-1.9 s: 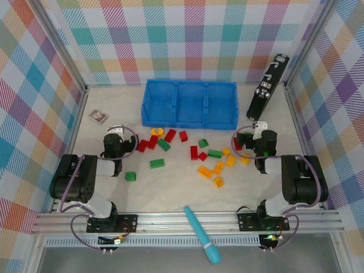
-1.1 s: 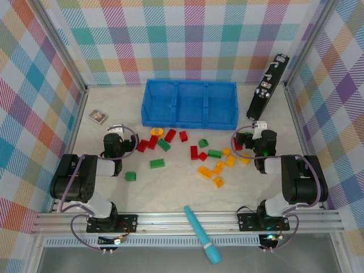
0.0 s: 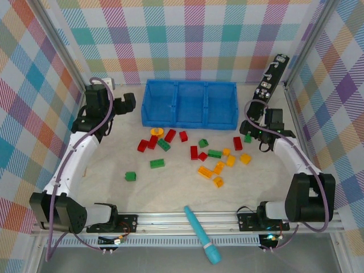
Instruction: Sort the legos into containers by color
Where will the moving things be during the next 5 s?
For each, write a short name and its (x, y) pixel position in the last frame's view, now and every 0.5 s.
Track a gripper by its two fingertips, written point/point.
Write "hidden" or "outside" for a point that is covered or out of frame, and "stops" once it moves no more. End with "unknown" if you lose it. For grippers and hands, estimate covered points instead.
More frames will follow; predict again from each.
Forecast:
small green brick: (248, 138) (248, 138) (248, 137) (248, 137) (248, 137) (236, 124) (220, 142) (208, 164) stops
long red brick: (238, 143) (238, 143) (238, 143) (238, 143) (238, 143) (238, 143) (238, 143) (238, 143) (238, 143) (237, 141) (231, 128)
robot's left gripper: (108, 100)/(130, 97) (110, 103)/(132, 102) (112, 104)/(134, 103) (115, 104)/(137, 103) stops
robot's right gripper: (244, 128)/(263, 134) (246, 134)/(259, 140) (246, 134)/(256, 139) (247, 133)/(252, 135) (247, 135)/(252, 137) (239, 105)/(244, 107) (225, 106)/(230, 107) (231, 124)/(243, 125) (231, 139)/(245, 140) (236, 143)/(242, 143) (235, 121)/(241, 122)

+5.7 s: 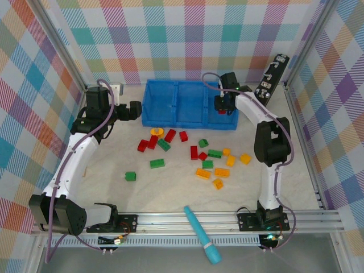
long green brick: (214, 154) (214, 154) (214, 154) hidden hidden hidden hidden hidden (195, 113) (198, 112) (198, 112)
robot's left gripper: (117, 104)/(138, 105) (118, 107)/(139, 108) (121, 108)/(142, 110) (122, 109)/(142, 112) (119, 105)/(140, 109) (109, 80)/(133, 84) (106, 70)/(131, 75) (110, 74)/(135, 78) (112, 78)/(136, 82) (110, 82)/(134, 86) (111, 84)/(135, 89)
robot's right gripper: (219, 106)/(224, 106) (216, 108)/(224, 108) (210, 128)/(219, 122) (209, 161)/(213, 150) (212, 159)/(214, 153) (214, 157)/(216, 152) (201, 122)/(204, 117) (189, 108)/(192, 104) (188, 107)/(196, 98) (195, 131)/(206, 129) (189, 150)/(200, 149)

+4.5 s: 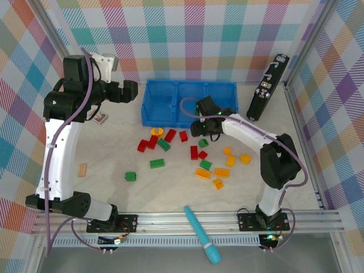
long red brick: (194, 152) (194, 152) (196, 152) (203, 137) (215, 112) (216, 111) (214, 117) stops
robot's left gripper: (110, 82)/(134, 86) (111, 84)/(135, 89) (112, 85)/(135, 89) (112, 85)/(135, 89) (112, 83)/(136, 88) (112, 85)/(136, 89) (113, 85)/(136, 90) (116, 88)/(139, 92) stops
robot's right gripper: (195, 132)/(206, 130) (189, 150)/(200, 149) (192, 148)/(198, 148) (196, 133)/(202, 133) (215, 101)/(220, 100) (213, 102)/(220, 101) (215, 103)/(227, 101) (212, 159)/(223, 158) (214, 183)/(225, 182) (213, 183)/(224, 182) (215, 185)/(221, 184)

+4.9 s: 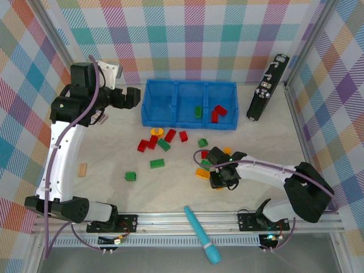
small yellow brick: (218, 185) hidden hidden hidden (160, 109) stops
small red brick: (204, 155) (204, 155) (204, 155) (204, 155) (204, 155) (204, 155) (204, 155) (208, 156) (202, 152) (184, 162) (184, 162)
robot's left gripper: (114, 88)/(137, 93) (114, 89)/(137, 94) (109, 90)/(133, 96) (107, 91)/(131, 97) (105, 90)/(130, 97) (105, 89)/(130, 95) (106, 88)/(131, 94) stops
robot's right gripper: (215, 185)/(221, 184) (194, 149)/(199, 147) (166, 102)/(171, 99) (161, 103)/(167, 99) (168, 101)/(176, 96) (199, 143)/(210, 142) (198, 150)/(209, 150) (205, 152)/(210, 152) (217, 112)/(222, 112) (215, 113)/(221, 113) (201, 138)/(212, 137)

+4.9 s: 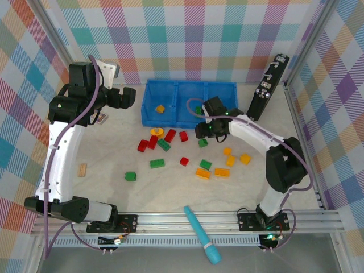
small green brick: (203, 143) (204, 143) (204, 143) hidden hidden hidden hidden hidden hidden hidden (187, 110)
small red brick: (183, 136) (183, 136) (183, 136) (183, 136) (183, 136) (183, 136) (183, 136) (183, 136) (184, 138) (191, 140) hidden
robot's right gripper: (200, 133)/(211, 132) (198, 144)/(210, 142) (201, 143)/(209, 142) (197, 125)/(204, 124) (185, 104)/(191, 103) (183, 108)/(193, 105) (177, 119)/(187, 116) (180, 134)/(192, 132) (178, 136)/(188, 133) (186, 138)/(191, 136) (212, 109)/(219, 107)

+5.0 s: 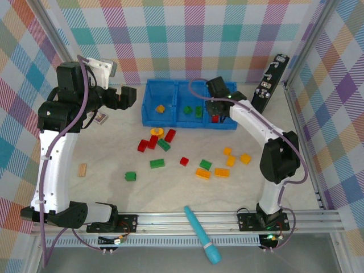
small red brick: (184, 162) (184, 162) (184, 162) (184, 162) hidden hidden hidden hidden (221, 114) hidden hidden
robot's right gripper: (212, 109)/(218, 107) (215, 109)/(222, 108) (213, 111)/(224, 109) (183, 155)/(191, 147) (178, 166)/(184, 157) (182, 163)/(185, 158) (210, 127)/(215, 124) (217, 104)/(222, 104) (213, 107)/(222, 106) (205, 107)/(218, 104) (207, 146)/(222, 146)

